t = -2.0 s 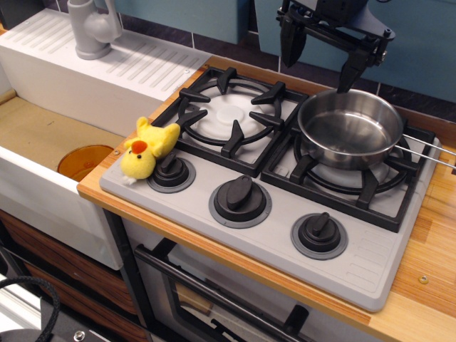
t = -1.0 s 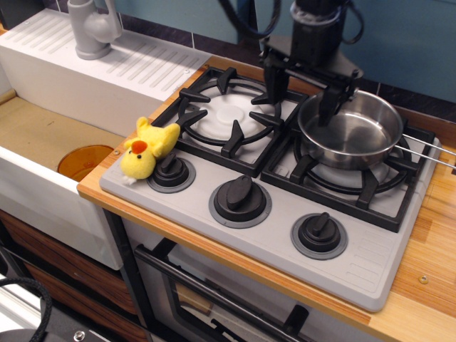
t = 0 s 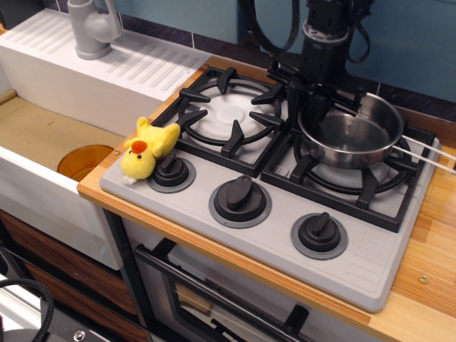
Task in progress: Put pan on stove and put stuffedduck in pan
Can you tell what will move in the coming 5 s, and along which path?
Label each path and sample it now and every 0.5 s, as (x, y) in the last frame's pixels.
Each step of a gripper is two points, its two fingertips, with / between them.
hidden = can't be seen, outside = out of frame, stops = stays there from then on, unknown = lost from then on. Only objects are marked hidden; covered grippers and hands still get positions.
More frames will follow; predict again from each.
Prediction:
steel pan: (352, 130) (351, 121) (344, 109) (310, 73) (256, 48) (248, 64) (240, 80) (237, 84) (233, 88) stops
black robot gripper: (296, 124)/(308, 129) (294, 105)/(307, 110) (289, 85)/(301, 91) (255, 52)/(266, 58) (206, 27)/(216, 34) (199, 47)/(208, 54) (193, 67)/(200, 74) (179, 68)/(199, 83) (165, 69)/(199, 93) (174, 58)/(209, 84) (175, 57)/(211, 83)

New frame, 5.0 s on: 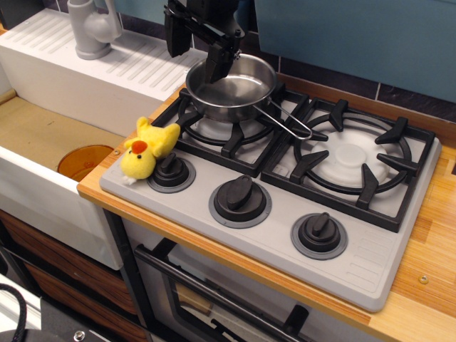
yellow stuffed duck: (148, 149) (148, 149) (148, 149) (148, 149) (148, 149) (138, 144) (142, 128) (153, 50) (175, 30) (199, 42) (219, 80)
black robot gripper: (175, 57)/(211, 83) (165, 56)/(204, 83) (130, 68)/(171, 96) (103, 109)/(146, 140) (104, 135)/(148, 166) (109, 143)/(146, 169) (123, 136)/(148, 152) (133, 57)/(157, 74) (155, 37)/(179, 54) (178, 47)/(206, 65) (190, 41)/(229, 71)

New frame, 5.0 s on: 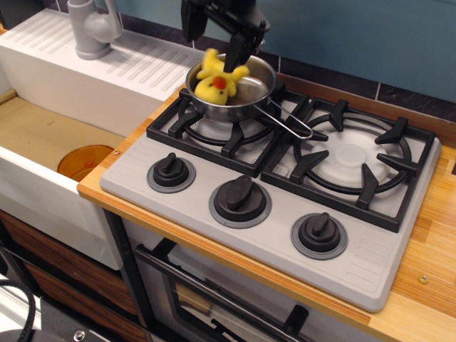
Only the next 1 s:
black robot gripper: (190, 41)/(229, 71) (201, 32)/(242, 63) (213, 33)/(254, 57)

